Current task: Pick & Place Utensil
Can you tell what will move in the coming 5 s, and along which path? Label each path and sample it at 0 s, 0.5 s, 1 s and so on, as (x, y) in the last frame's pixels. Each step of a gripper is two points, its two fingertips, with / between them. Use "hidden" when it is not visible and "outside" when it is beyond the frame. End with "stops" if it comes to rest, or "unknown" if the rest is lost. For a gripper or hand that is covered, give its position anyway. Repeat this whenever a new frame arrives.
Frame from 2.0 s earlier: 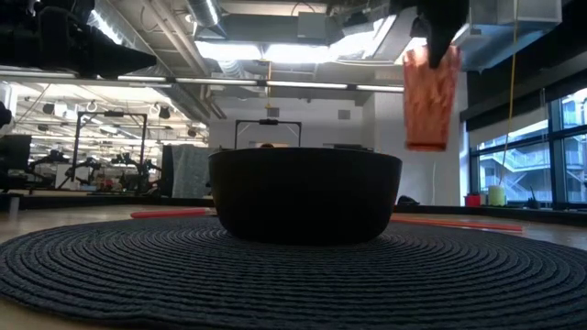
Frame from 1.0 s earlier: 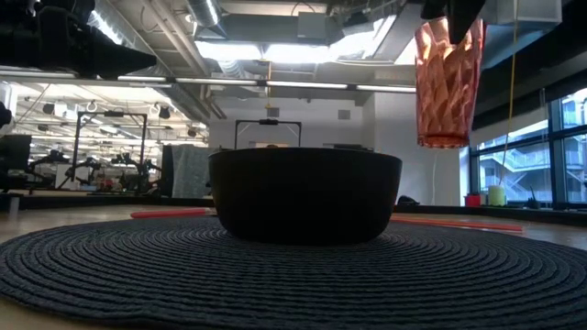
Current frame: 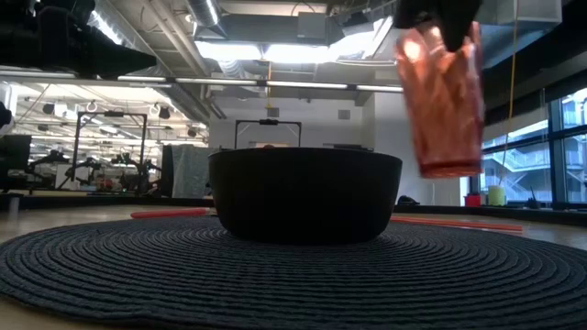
orange faceted cup: (444, 98) (429, 113) (413, 128) (409, 145) (410, 148) (404, 148) (405, 148) (408, 148) stops
robot's right gripper: (444, 38)/(442, 39) (412, 37)/(411, 39) (402, 63)/(401, 64) (407, 95)/(406, 96) (405, 95)/(404, 96) (395, 94)/(394, 95) (408, 93)/(406, 95) (418, 92)/(410, 98) (386, 29)/(379, 40) outside outside

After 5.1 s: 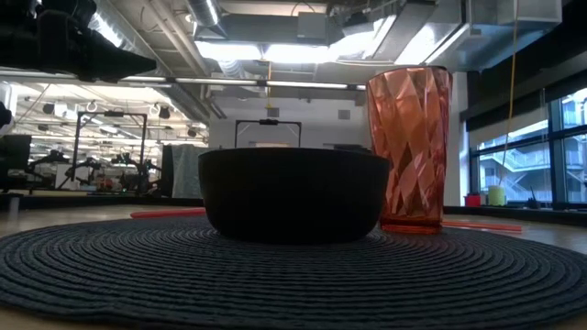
robot's right gripper: outside outside (416, 35)/(416, 35) (408, 76)/(408, 76) (413, 102)/(413, 102) (412, 99)/(412, 99) (412, 99)/(412, 99) (413, 102)/(413, 103) (431, 124)/(431, 124) (453, 152)/(453, 153) (463, 183)/(457, 183)

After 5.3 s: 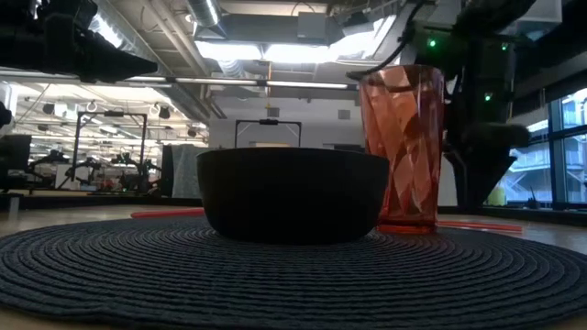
orange faceted cup: (404, 148) (401, 148) (400, 148) (399, 148) (399, 148) (399, 148) (396, 146) (392, 144) (388, 141) (385, 141) (383, 140)
black bowl: (293, 195) (293, 195) (293, 195) (293, 195) (293, 195) (293, 195) (283, 195) (266, 194) (249, 192) stops
round dark woven placemat: (289, 270) (289, 270) (289, 270) (289, 270) (289, 270) (289, 270) (282, 272) (270, 274) (259, 277) stops
robot's right gripper: (457, 201)/(451, 197) (463, 201)/(457, 193) (456, 190)/(452, 188) (435, 163)/(444, 171) (463, 173)/(475, 178) (461, 198)/(471, 199) (461, 208)/(471, 208) (453, 221)/(463, 220) (454, 220)/(461, 219) (446, 211)/(457, 210) (457, 226)/(468, 222)

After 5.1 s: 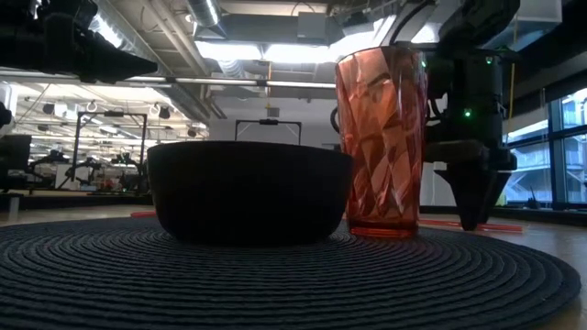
red straw: (437, 222) (437, 222) (435, 219) (432, 188) (426, 132) (420, 64) (415, 28) (410, 33) (396, 31) (347, 37) (336, 41)
robot's left gripper: (155, 68)/(155, 68) (155, 68)/(155, 67) (155, 68)/(155, 67) (155, 68)/(155, 67) (155, 68)/(155, 67) (155, 68)/(155, 68) (155, 71)/(155, 71) (153, 44)/(153, 43) outside outside outside
robot's right gripper: (457, 226)/(468, 222) (460, 225)/(464, 224) (461, 223)/(462, 222) (447, 183)/(447, 183) (428, 128)/(429, 128) (414, 34)/(414, 34) (405, 28)/(405, 28) (404, 29)/(404, 29) (388, 34)/(388, 34) (339, 31)/(339, 32) (332, 45)/(332, 45)

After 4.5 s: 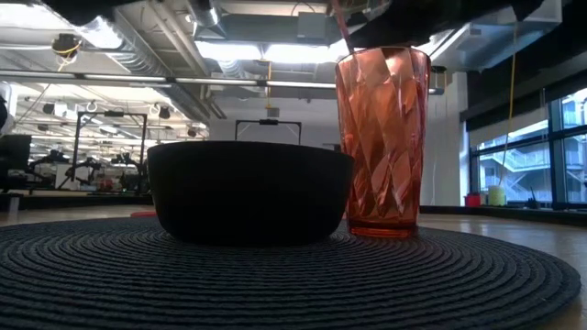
red straw: (347, 37) (336, 41) (334, 42) (331, 42) (329, 43) (330, 44) (330, 44) (320, 41) (312, 40) (310, 43) (307, 49)
robot's right gripper: (339, 31)/(339, 32) (332, 45)/(332, 45) (336, 33)/(336, 33) (335, 35)/(335, 35) (329, 52)/(329, 52) (329, 51)/(329, 51) (329, 51)/(329, 51) (333, 61)/(335, 64) outside/(337, 15) outside outside

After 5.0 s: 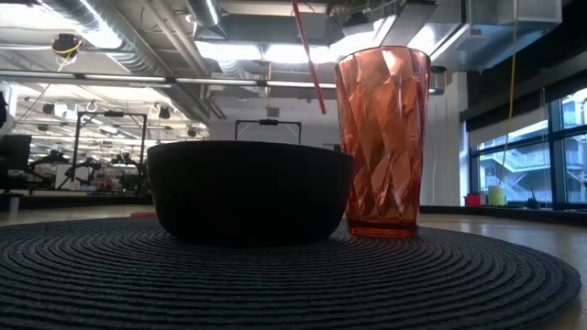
red straw: (307, 49) (306, 51) (312, 54) (312, 54) (313, 54) (319, 49) (351, 21) (370, 5) hidden hidden (424, 5)
robot's left gripper: outside outside outside outside (188, 25)/(188, 25) (158, 13)/(158, 13) (163, 51)/(163, 51) (162, 48)/(162, 48) stops

